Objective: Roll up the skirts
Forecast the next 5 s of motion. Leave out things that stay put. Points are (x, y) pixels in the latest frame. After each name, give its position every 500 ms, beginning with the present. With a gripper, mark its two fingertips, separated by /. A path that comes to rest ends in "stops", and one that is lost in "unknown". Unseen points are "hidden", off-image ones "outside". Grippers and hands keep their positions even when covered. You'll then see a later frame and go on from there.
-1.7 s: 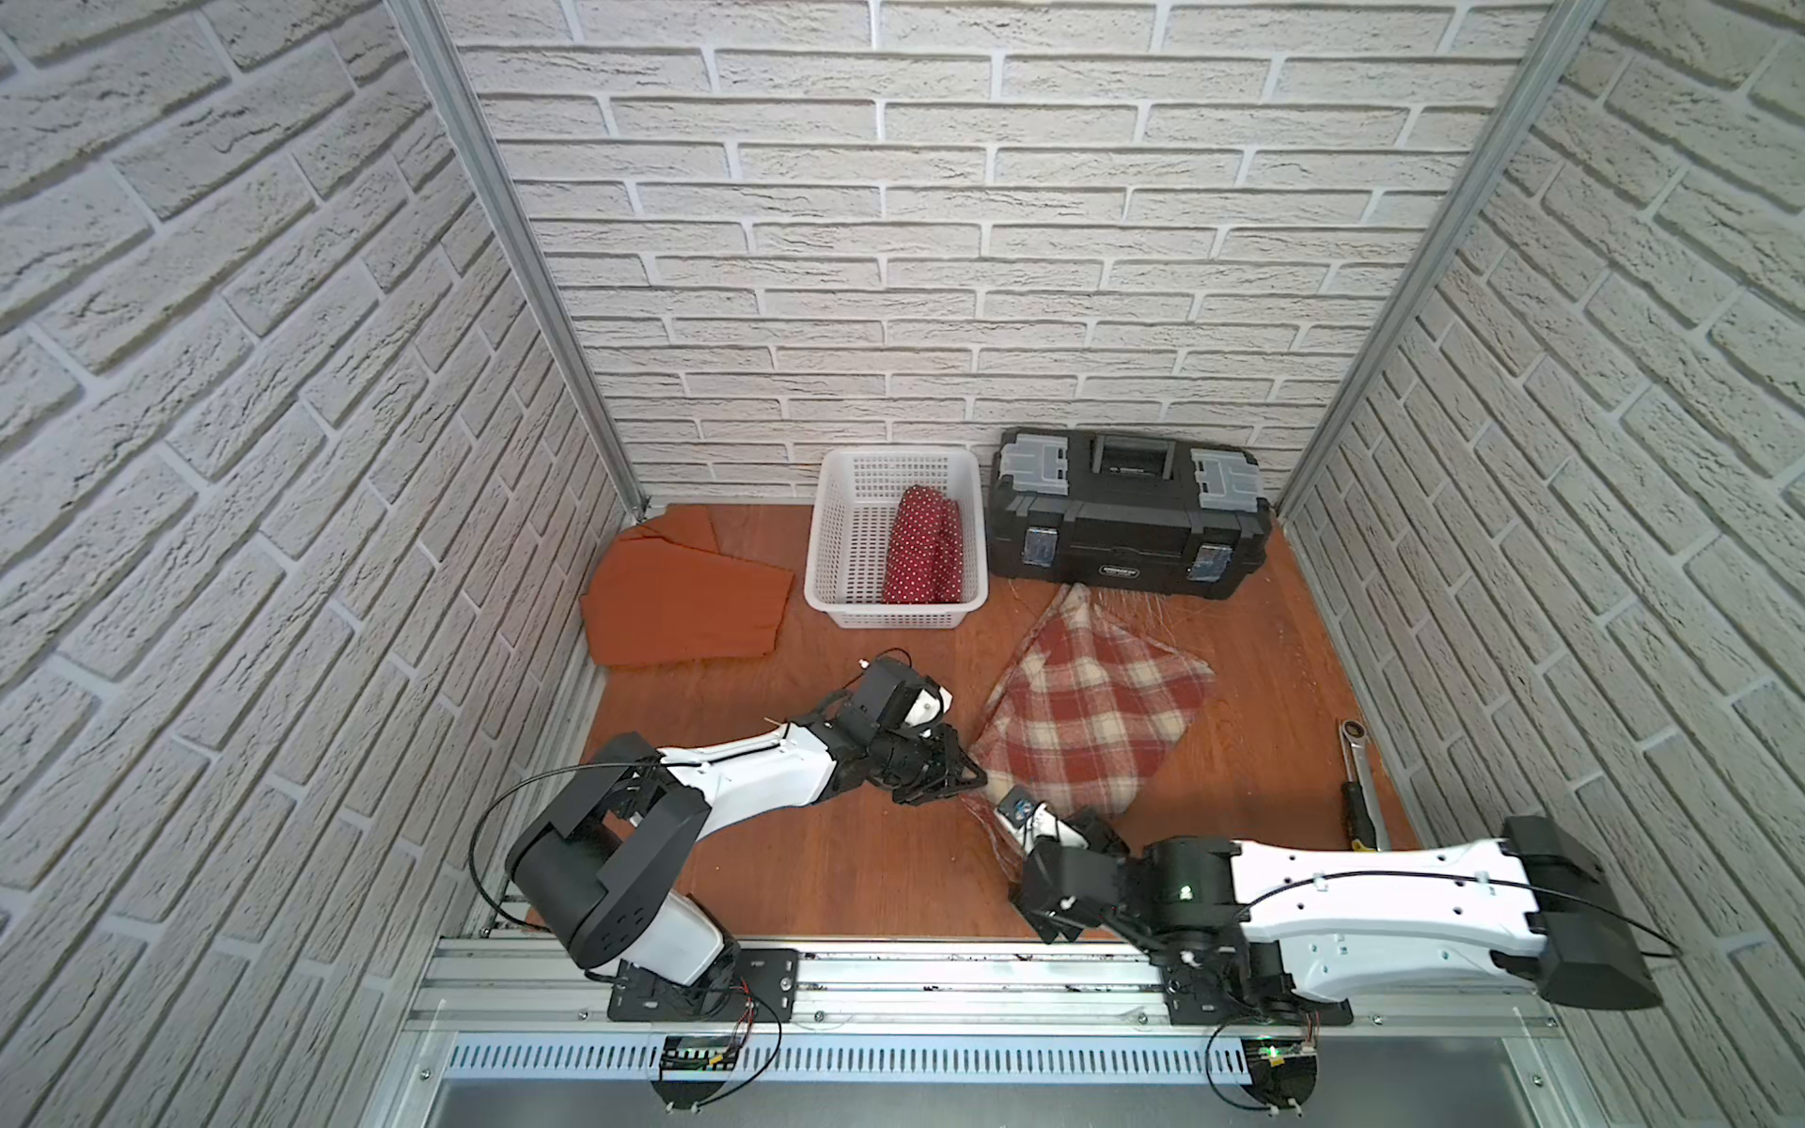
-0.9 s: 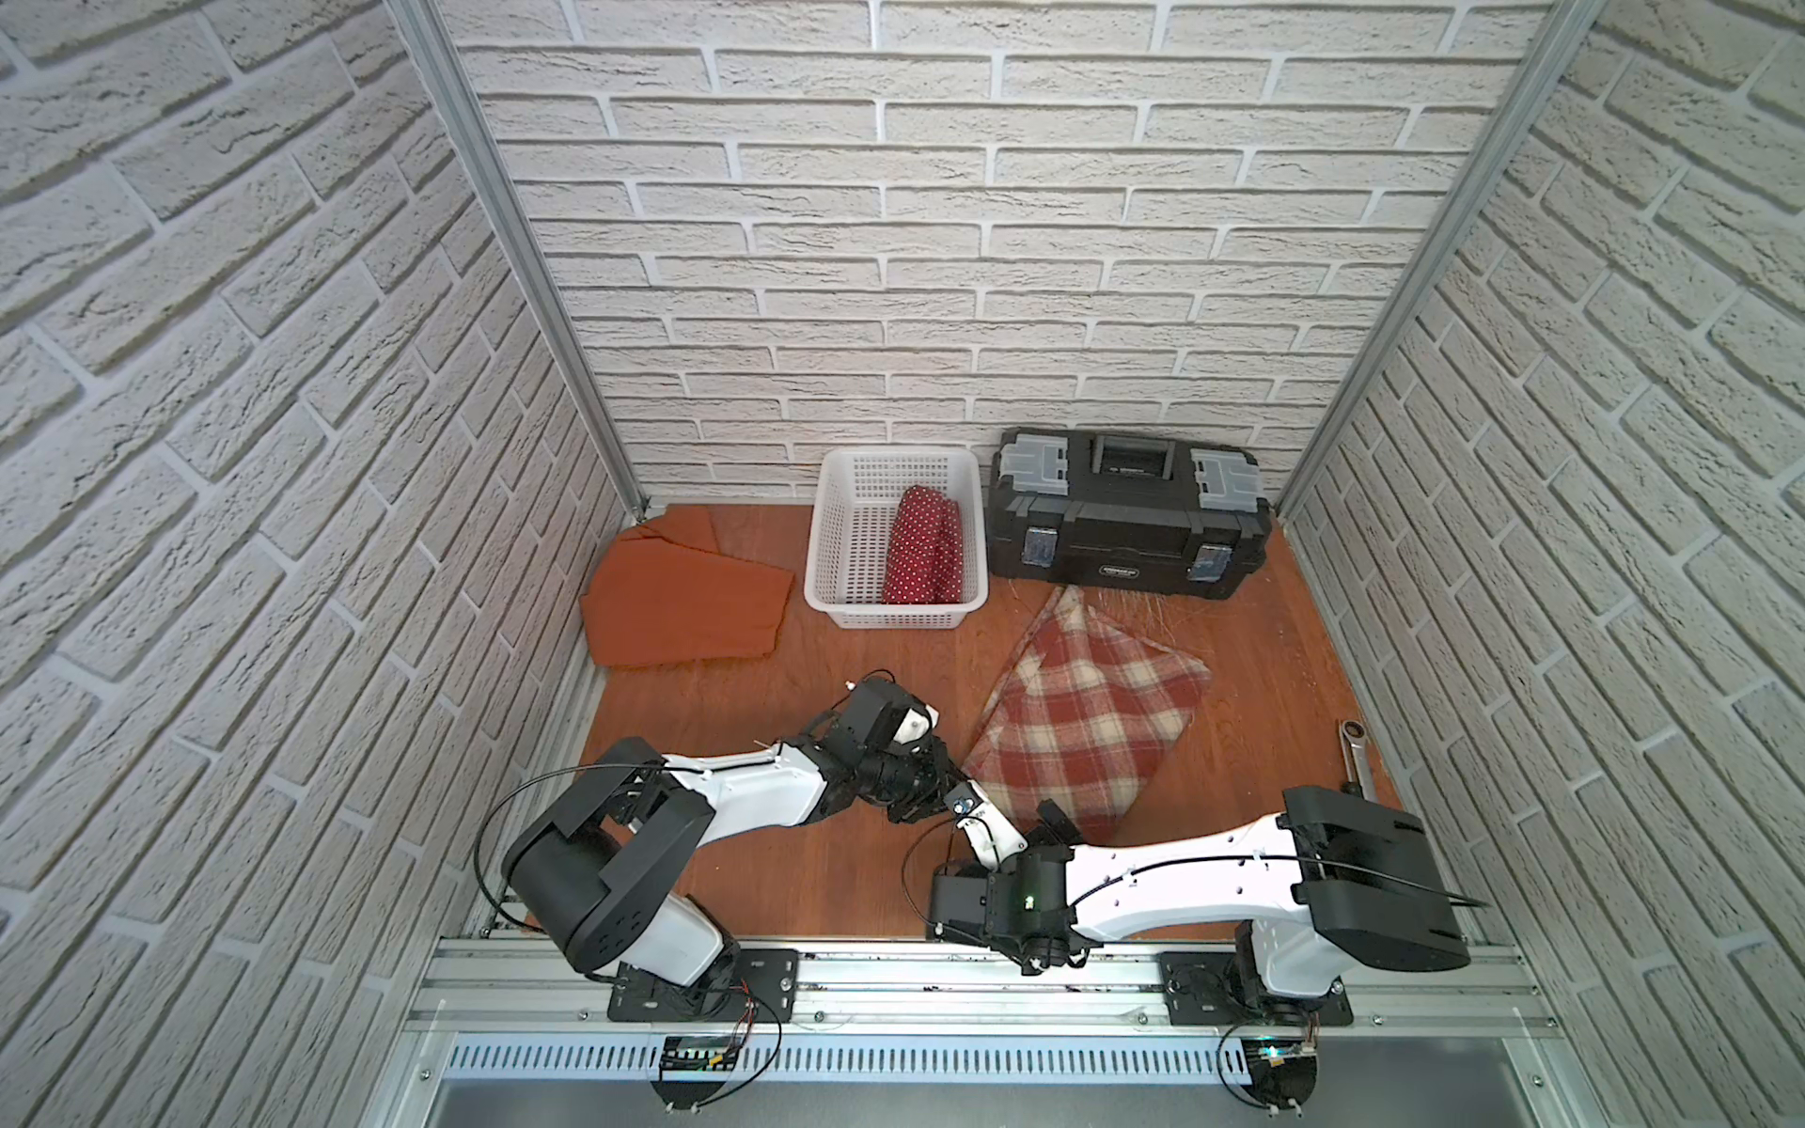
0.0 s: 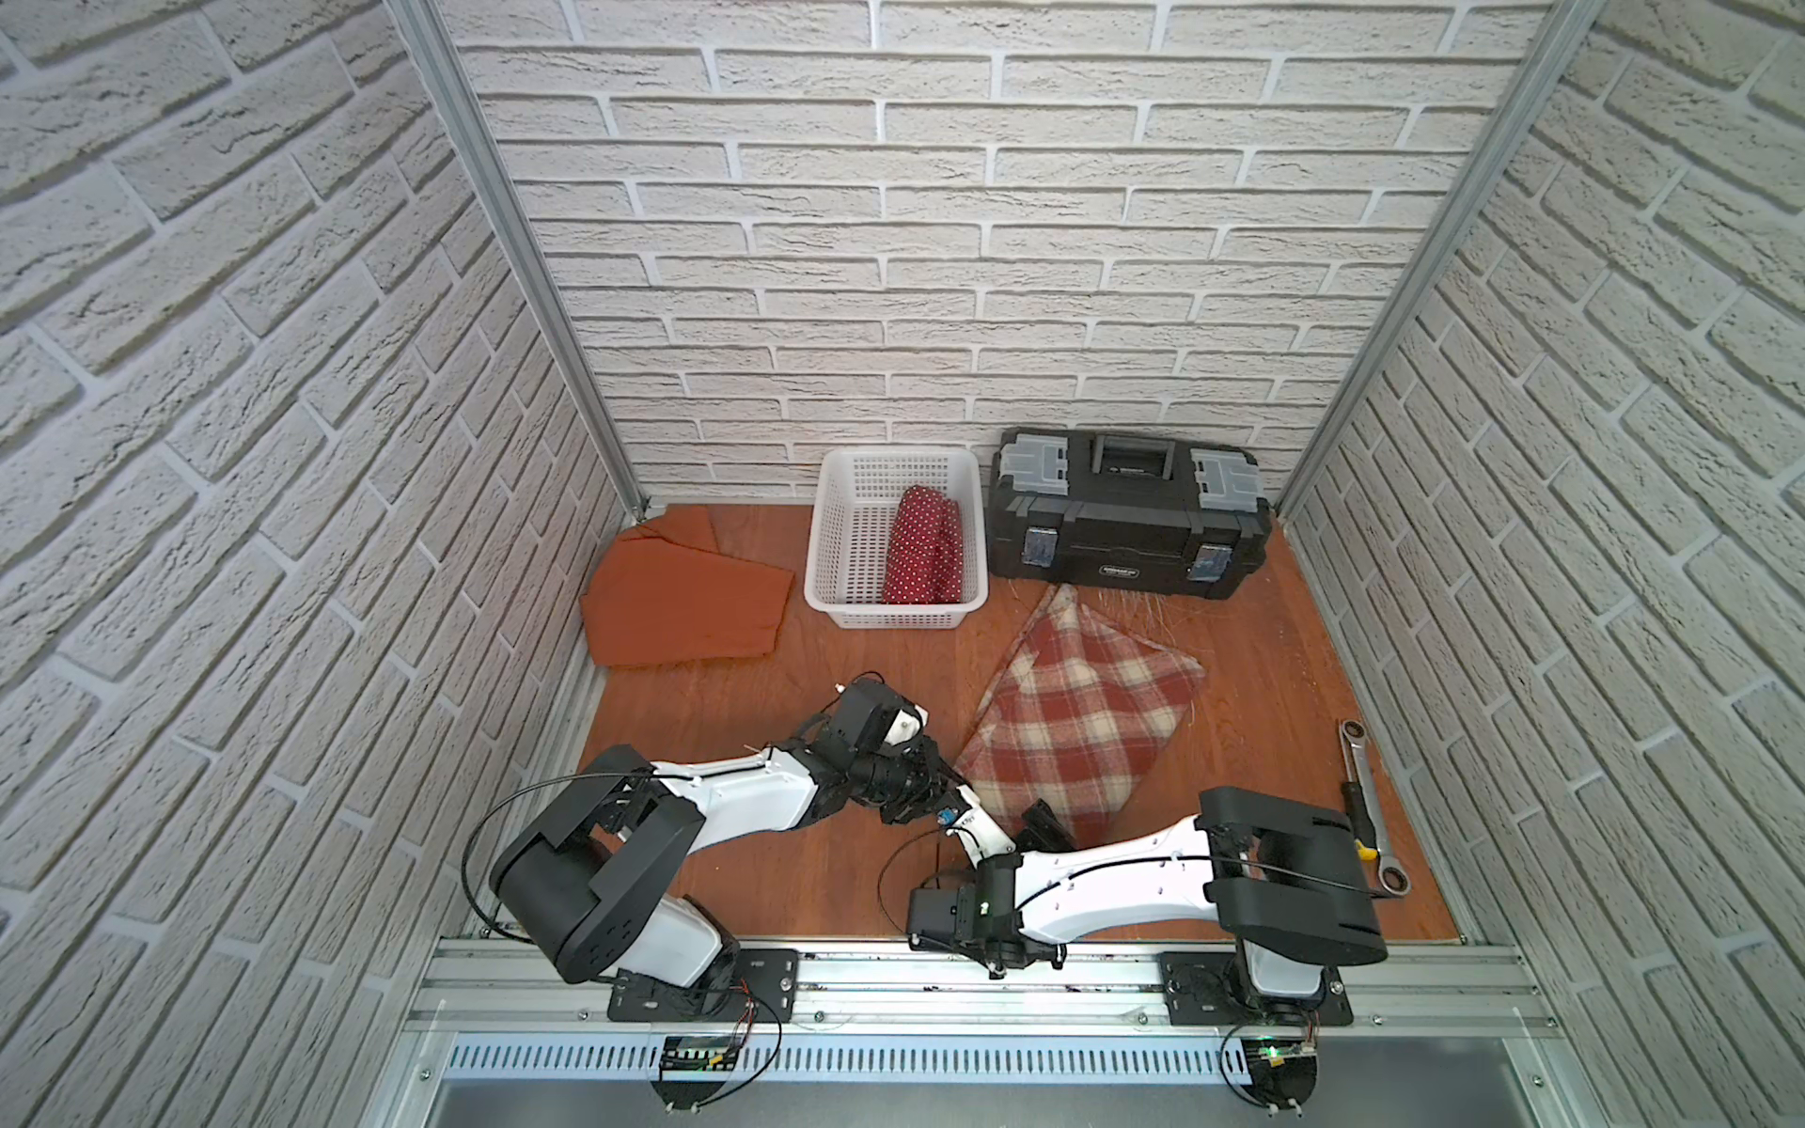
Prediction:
red plaid skirt: (1075, 716) (1063, 716) (1045, 734) (1018, 757) (1010, 761) (1012, 759) (1015, 756) (1022, 749) (1028, 743) (1037, 736) (1041, 733)
robot's left gripper: (964, 795)/(968, 791) (955, 797)/(961, 791) (869, 747)/(906, 715) (855, 772)/(894, 740) (850, 787)/(890, 756) (858, 795)/(898, 767) (871, 812)/(897, 798) (906, 821)/(908, 820) (940, 784)/(942, 784) (951, 776)/(952, 776) (953, 774)/(954, 774)
robot's right gripper: (1004, 843)/(1044, 806) (1014, 834)/(1020, 829) (993, 872)/(997, 865) (954, 888)/(959, 881) (958, 867)/(974, 851) (968, 845)/(989, 822) (973, 830)/(994, 808) (977, 814)/(997, 794) (977, 815)/(995, 797) (1008, 801)/(1027, 784) (1023, 822)/(1024, 821)

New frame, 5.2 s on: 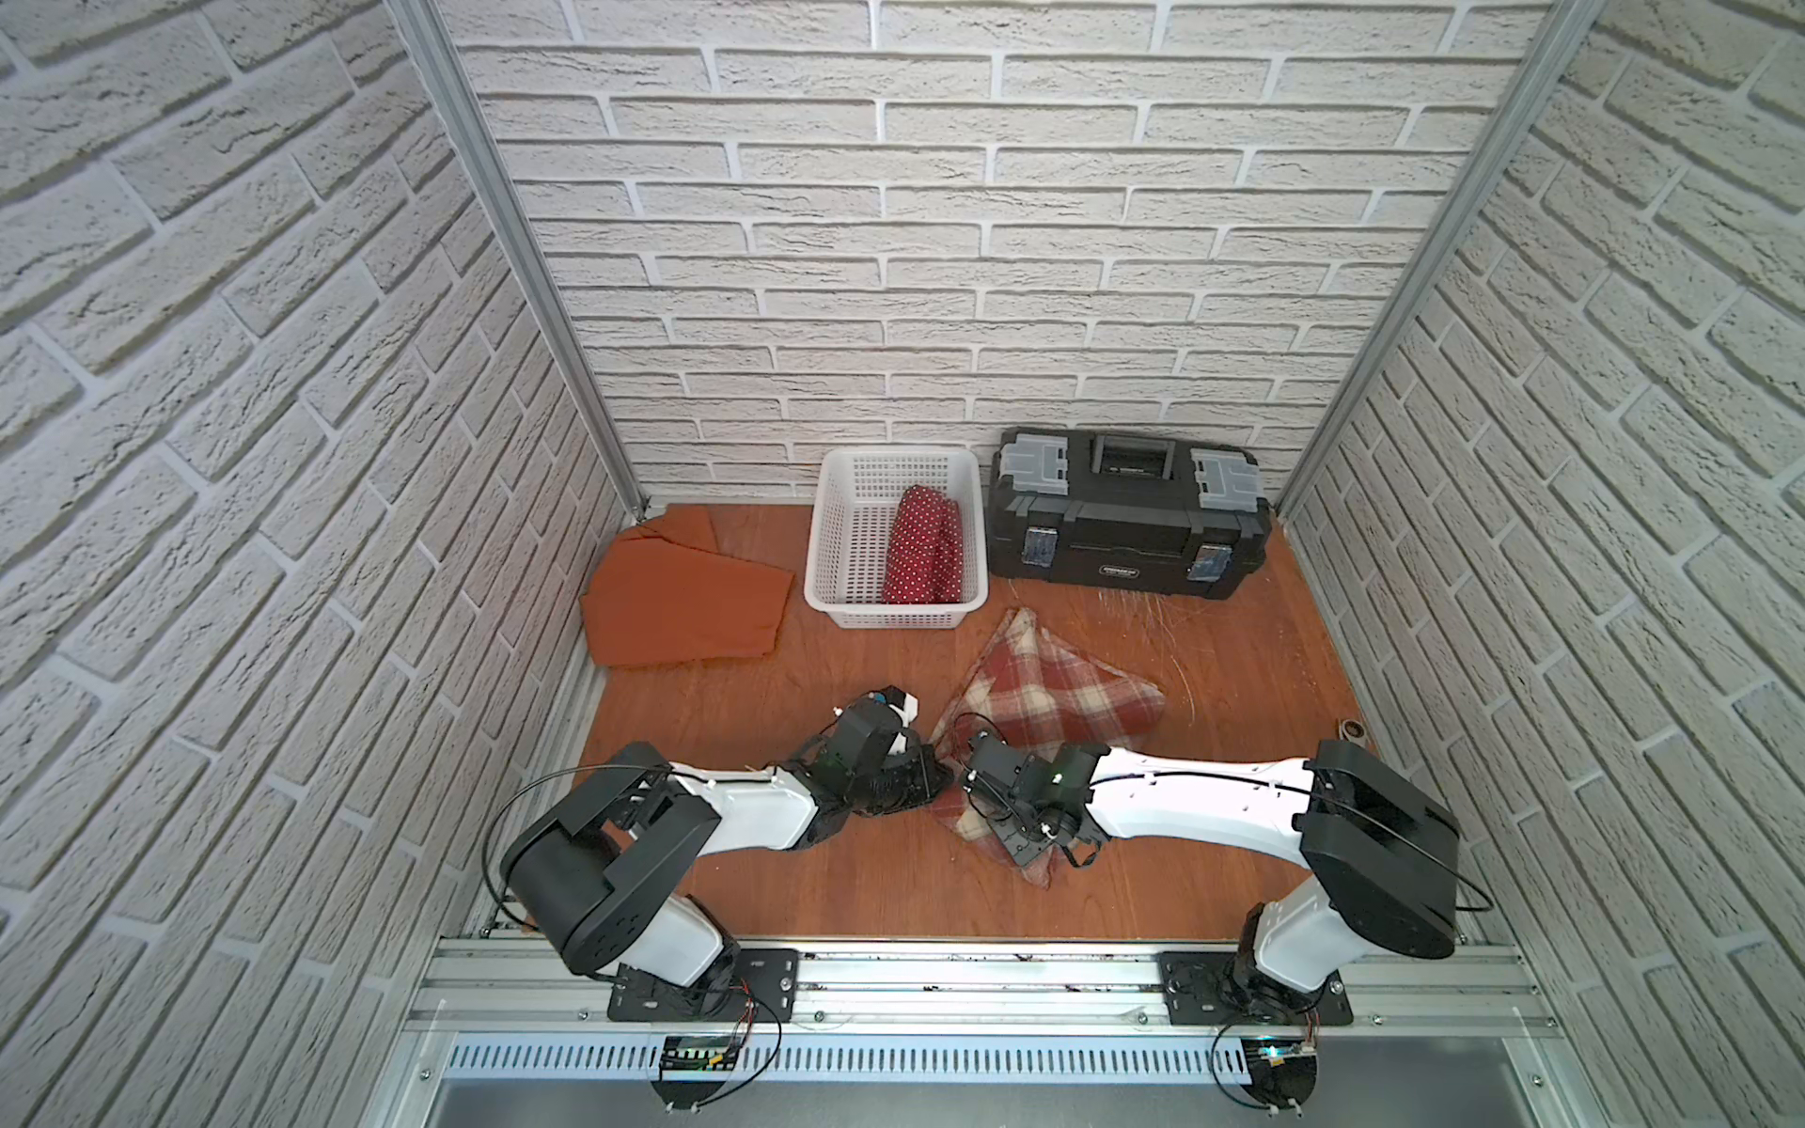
red plaid skirt: (1041, 733) (1041, 733) (1041, 733) (1058, 730) (1038, 750) (1024, 756) (1010, 761) (996, 767) (985, 781) stops
robot's left gripper: (947, 776)/(949, 775) (884, 780)/(927, 766) (917, 783)/(943, 775) (952, 773)/(958, 772) (930, 796)/(937, 794) (914, 806)/(922, 804) (909, 805)/(916, 802) (809, 775)/(861, 746) (829, 794)/(882, 766) stops
robot's right gripper: (1024, 821)/(1025, 821) (1023, 822)/(1024, 822) (1025, 823)/(1026, 823) (1022, 828)/(1041, 816) (989, 908)/(1021, 854) (968, 883)/(993, 830) (992, 850)/(1000, 835) (980, 886)/(985, 875) (965, 898)/(974, 888) (966, 879)/(989, 860) (970, 861)/(998, 839)

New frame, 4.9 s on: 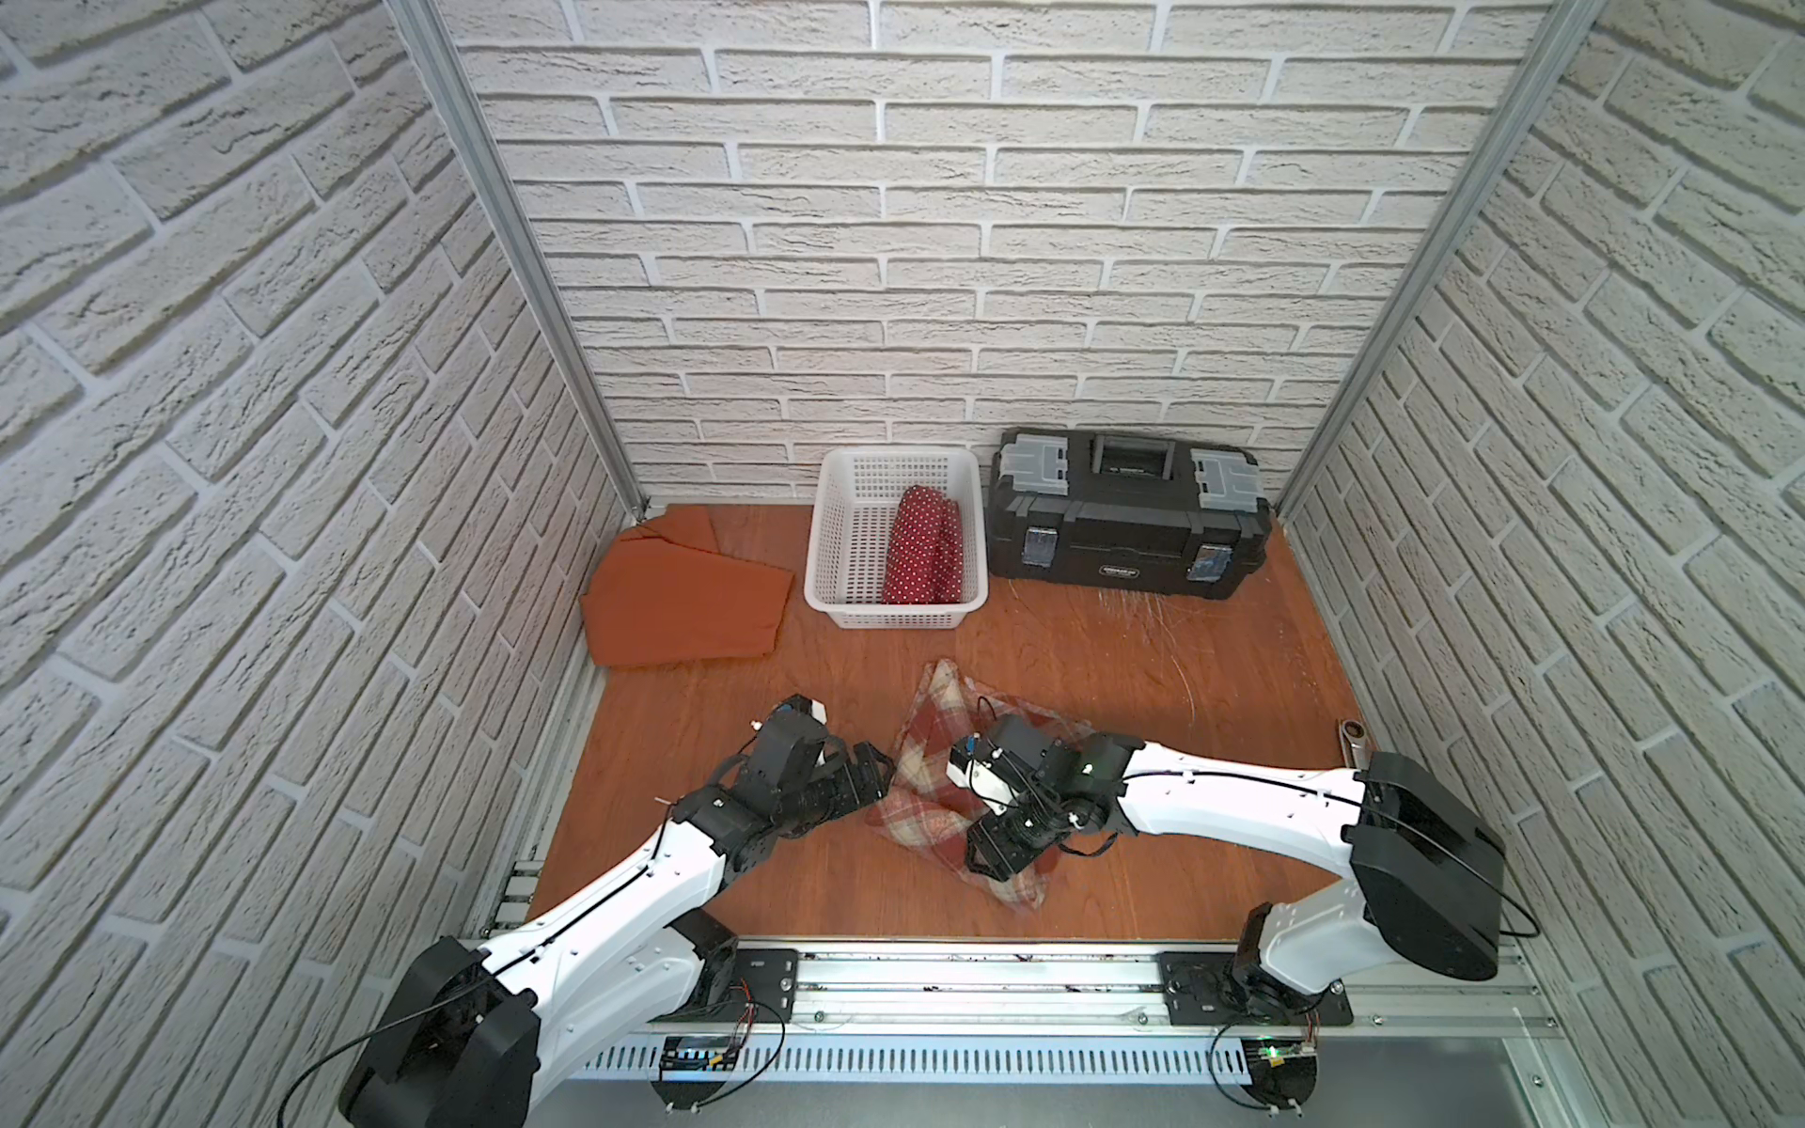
red plaid skirt: (979, 784) (986, 768) (989, 760) (994, 750) (996, 744) (996, 742) (996, 742) (1000, 742) stops
robot's left gripper: (839, 791)/(893, 766) (840, 792)/(894, 767) (838, 795)/(894, 770) (848, 785)/(903, 762) (876, 789)/(932, 770) (898, 773)/(951, 749) (896, 753)/(932, 739) (924, 737)/(927, 737) (901, 749)/(938, 736) (885, 792)/(940, 767) (928, 760)/(967, 736)
robot's right gripper: (969, 865)/(996, 844) (984, 841)/(1013, 821) (994, 818)/(1023, 804) (1003, 782)/(1032, 770) (1011, 772)/(1041, 761) (1011, 772)/(1038, 762) (1011, 773)/(1038, 762) (1014, 776)/(1042, 766) (1029, 782)/(1060, 771) stops

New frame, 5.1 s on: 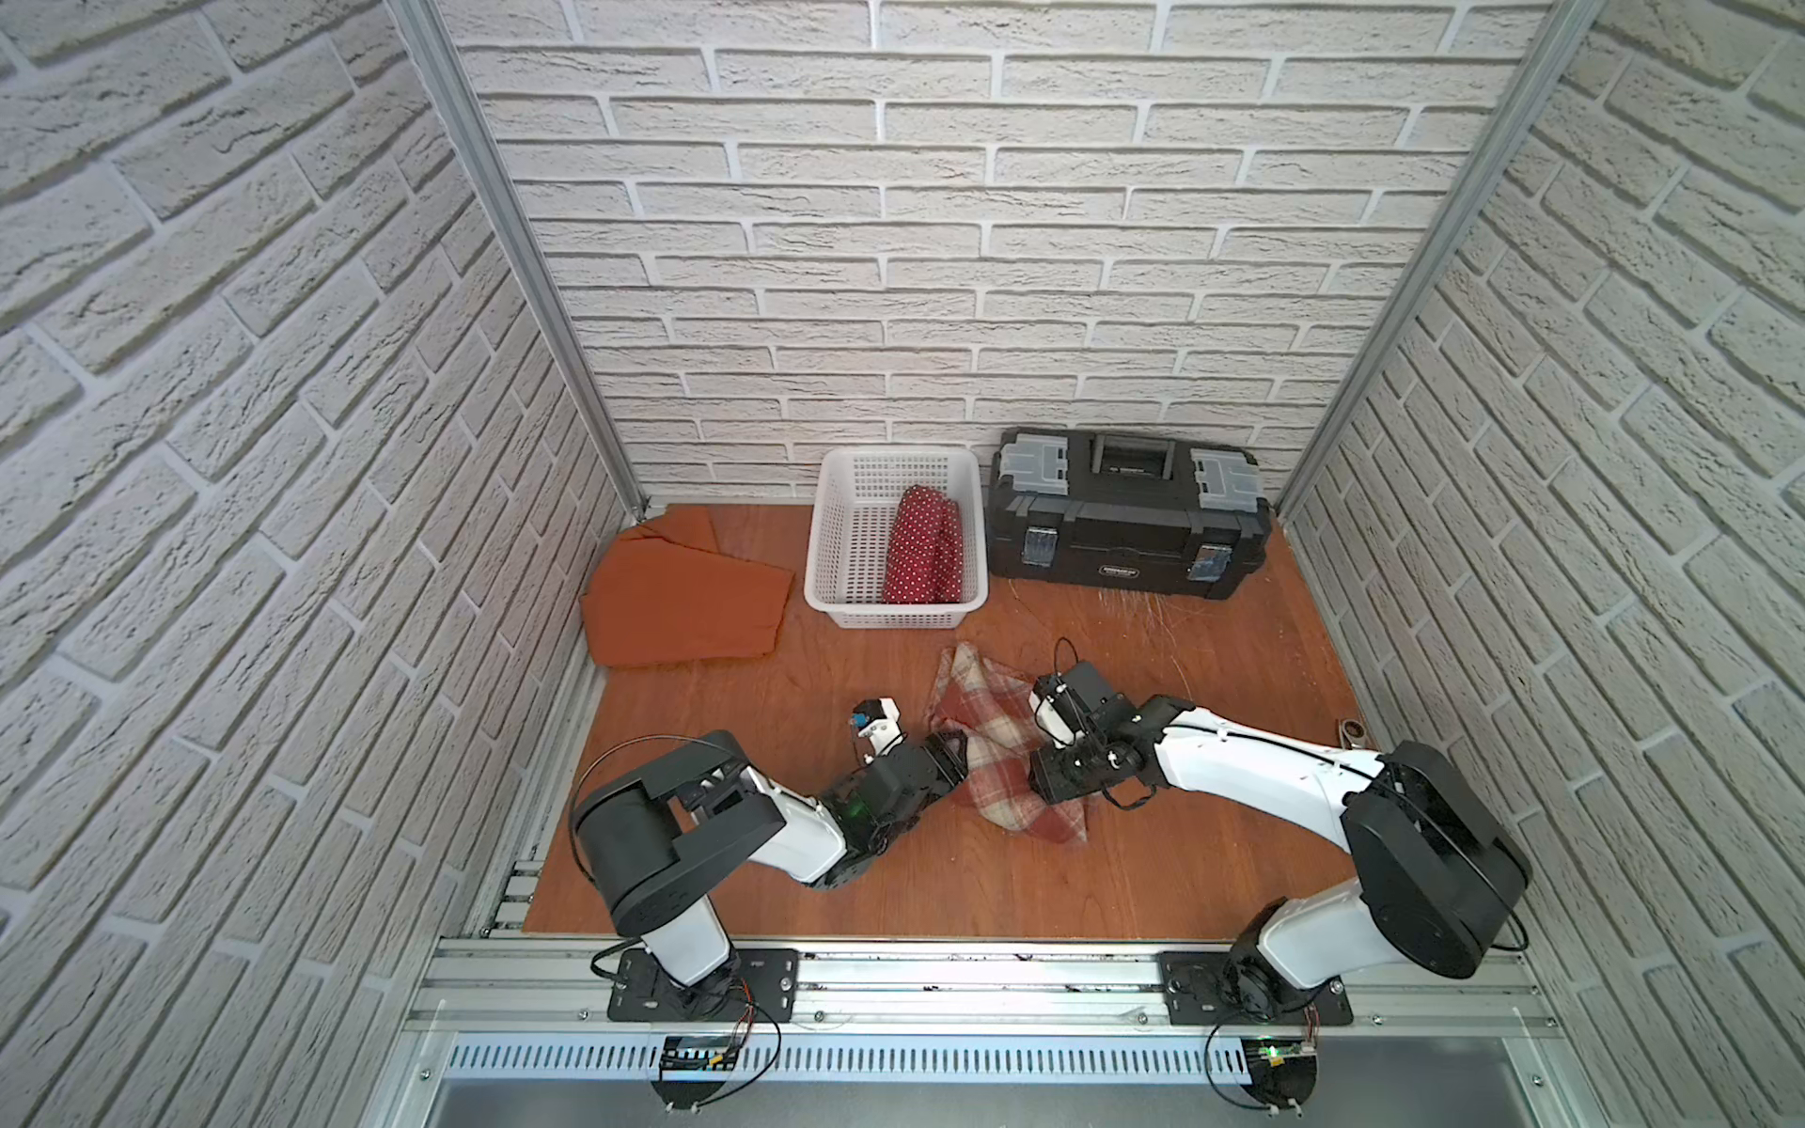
red plaid skirt: (1012, 744) (1010, 757) (1005, 773) (987, 787) (965, 792) (956, 784) (976, 792) (1010, 781) (1018, 767) (1025, 763) (1033, 759)
robot's left gripper: (935, 759)/(965, 739) (950, 752)/(955, 750) (920, 780)/(925, 778) (905, 793)/(911, 791) (863, 798)/(891, 787) (766, 782)/(819, 745) (771, 790)/(827, 754) (794, 783)/(850, 751) (814, 779)/(871, 750) (829, 778)/(885, 751) (891, 780)/(947, 758)
robot's right gripper: (1033, 784)/(1062, 776) (1067, 782)/(1110, 768) (998, 895)/(1029, 836) (958, 879)/(984, 822) (940, 859)/(946, 848) (952, 865)/(959, 853) (960, 828)/(968, 822) (993, 796)/(1008, 797) (1013, 772)/(1036, 769) (1034, 749)/(1060, 747) (1057, 755)/(1078, 755)

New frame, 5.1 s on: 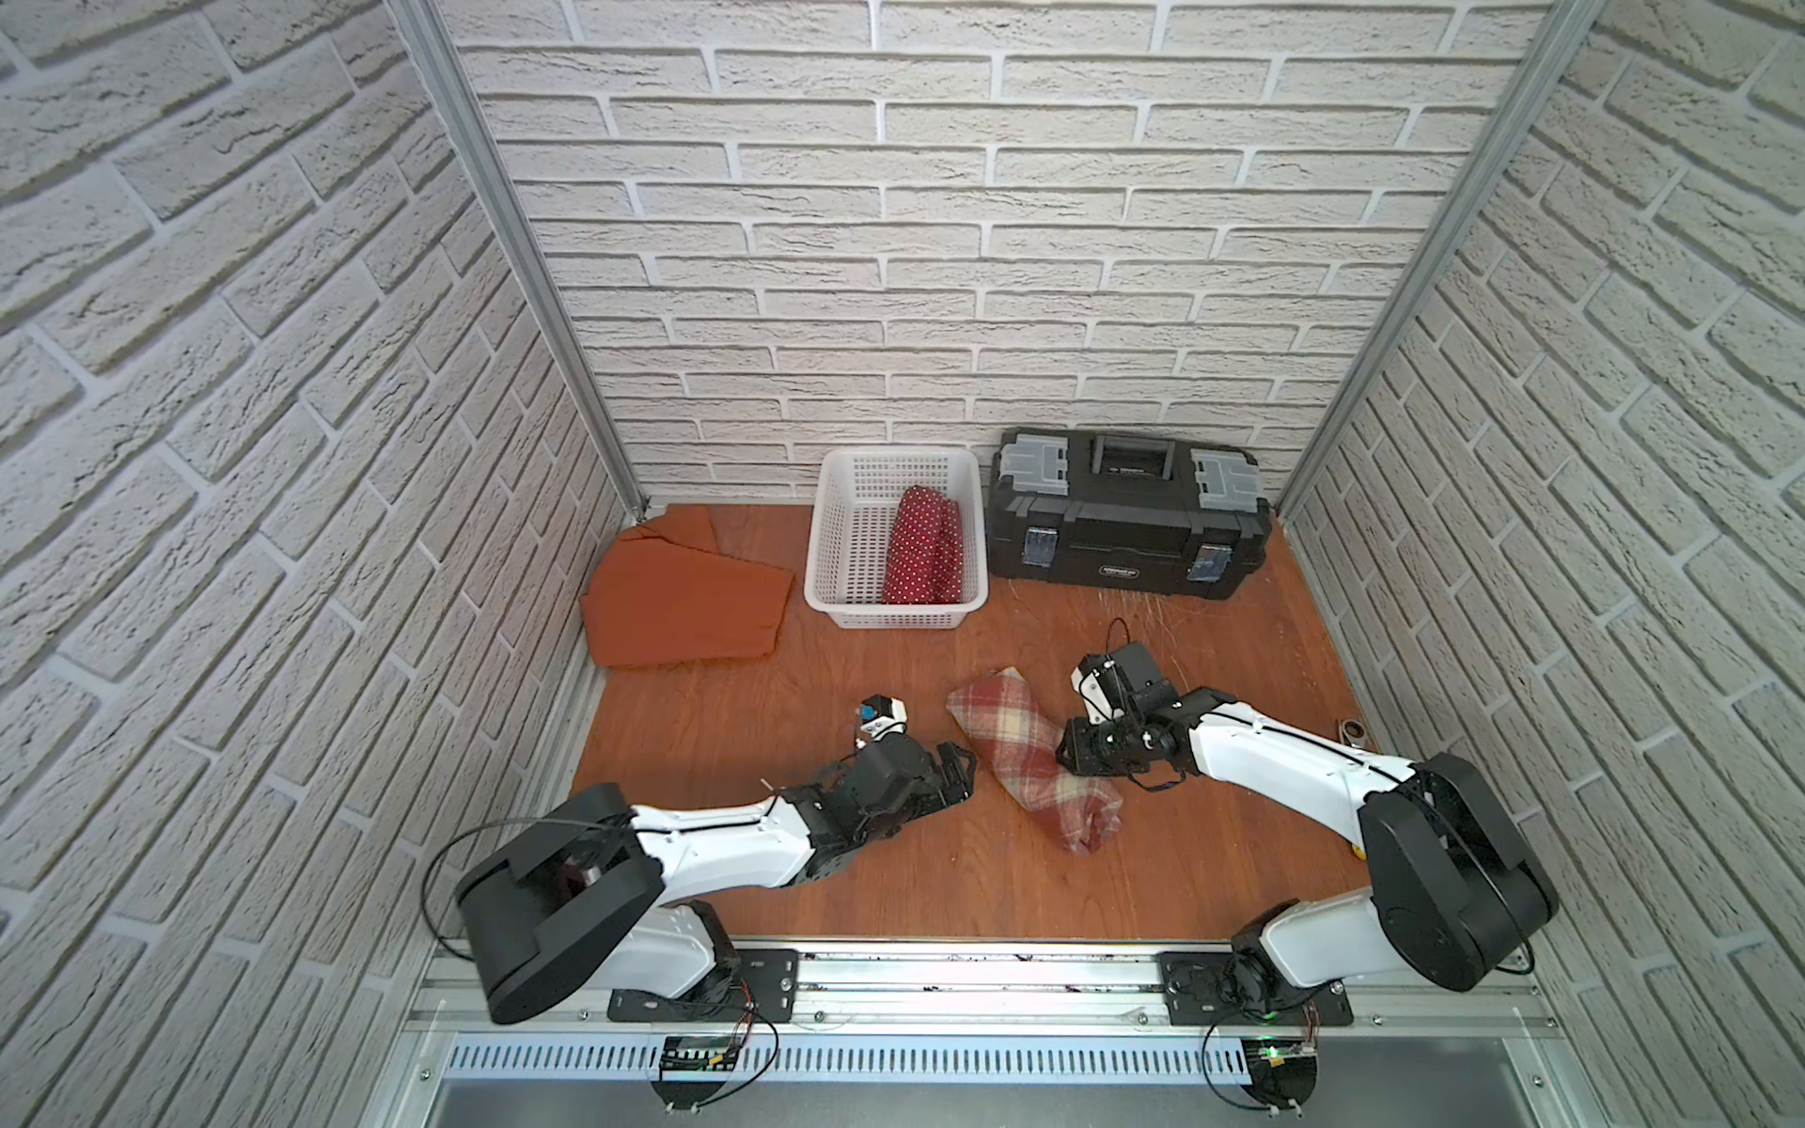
red plaid skirt: (1035, 759) (1046, 759) (1052, 759) (1038, 742) (1031, 695) (1030, 627) (962, 496) (885, 523) (875, 537) (882, 556) (875, 559)
robot's left gripper: (916, 778)/(971, 756) (1002, 756)/(1046, 728) (1034, 745)/(1041, 741) (1023, 726)/(1030, 722) (1042, 703)/(1049, 700) (1033, 623)/(1041, 621) (962, 469)/(968, 466) (886, 496)/(890, 491) (874, 525)/(879, 520) (882, 544)/(892, 543) (858, 543)/(885, 551)
robot's right gripper: (1059, 757)/(1079, 758) (1059, 762)/(1076, 764) (1065, 762)/(1081, 764) (1065, 752)/(1102, 756) (1102, 731)/(1143, 735) (1113, 725)/(1154, 731) (1098, 725)/(1136, 731) (1087, 724)/(1124, 730) (1083, 727)/(1119, 733) stops

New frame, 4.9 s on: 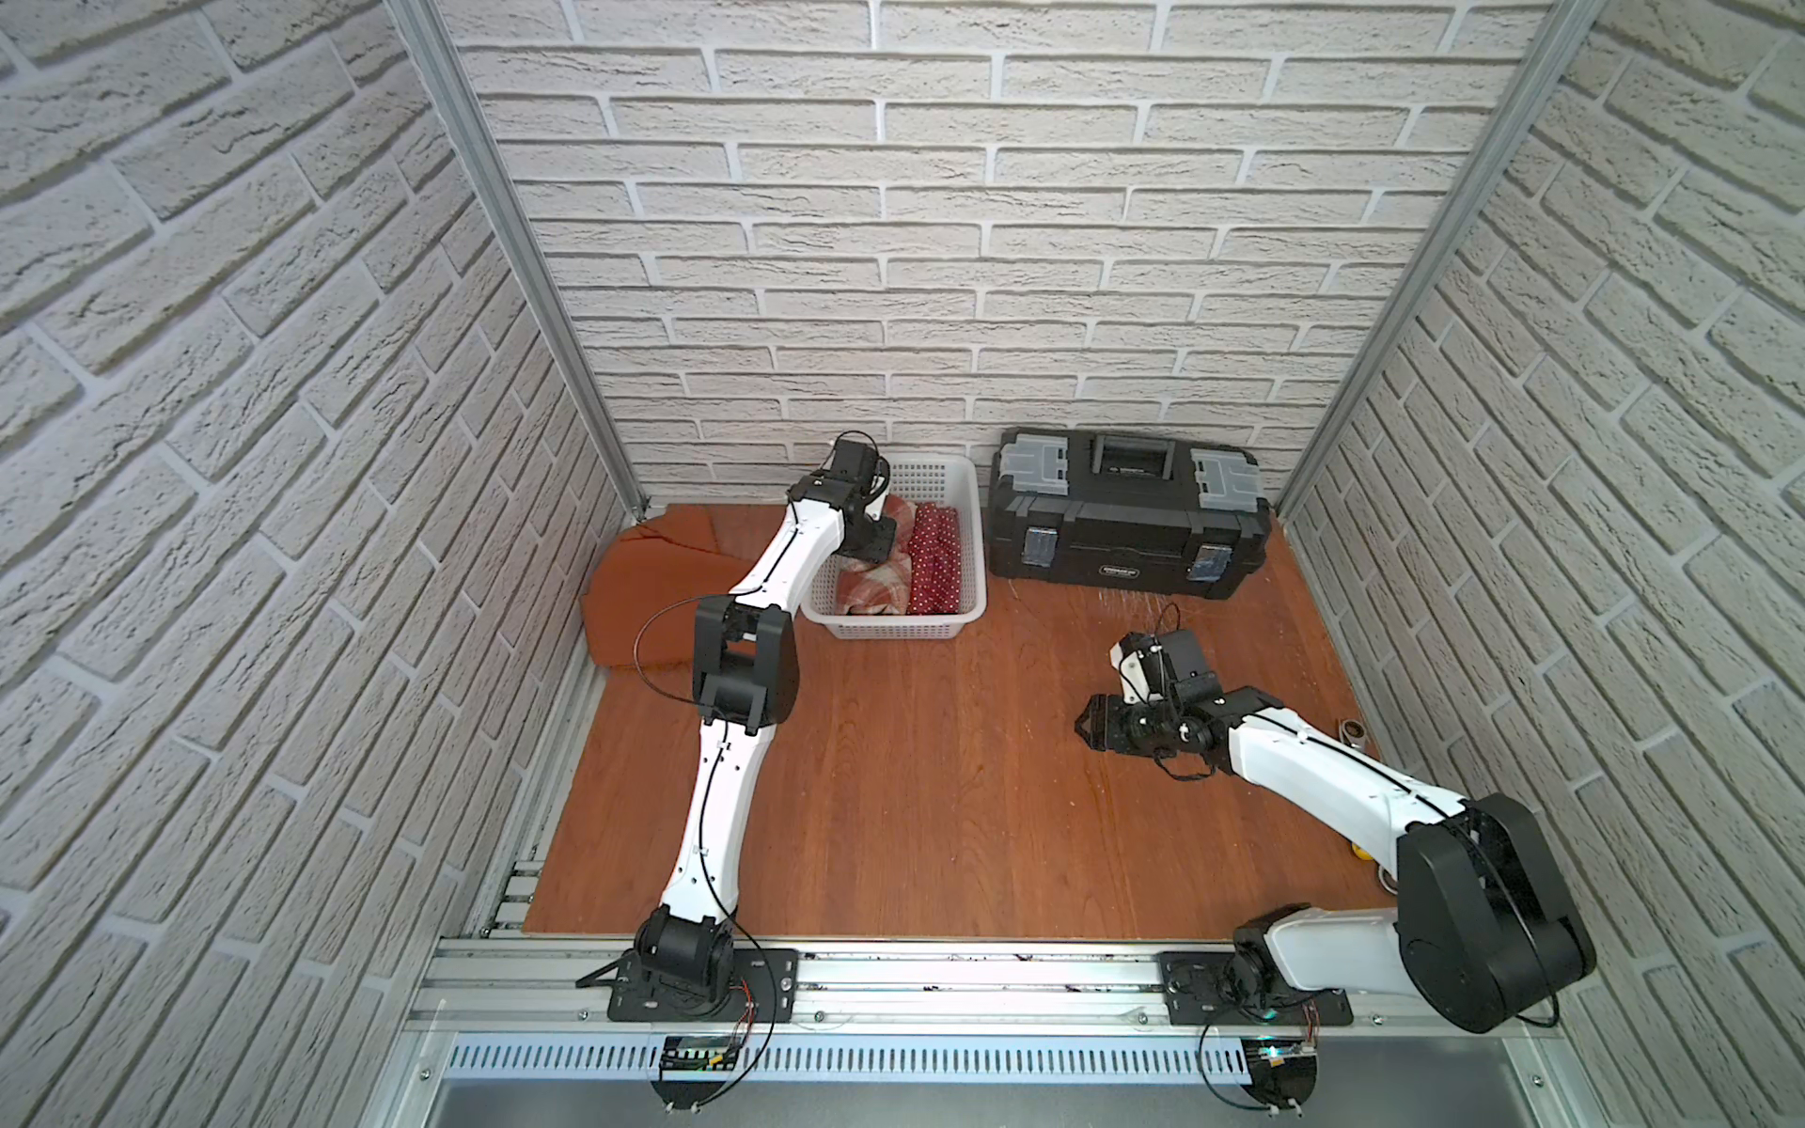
robot's left gripper: (870, 545)/(882, 548) (838, 529)/(890, 553) (842, 503)/(895, 533) (856, 556)/(857, 556) (873, 657)/(875, 657) (890, 632)/(891, 633) (849, 654)/(909, 660) (705, 675)/(766, 640) (705, 692)/(757, 652) (720, 648)/(734, 632) (724, 648)/(725, 646)
robot's right gripper: (1077, 727)/(1111, 732) (1071, 727)/(1106, 732) (1071, 724)/(1106, 729) (1069, 726)/(1094, 729) (1062, 727)/(1087, 729) (1058, 729)/(1083, 730) stops

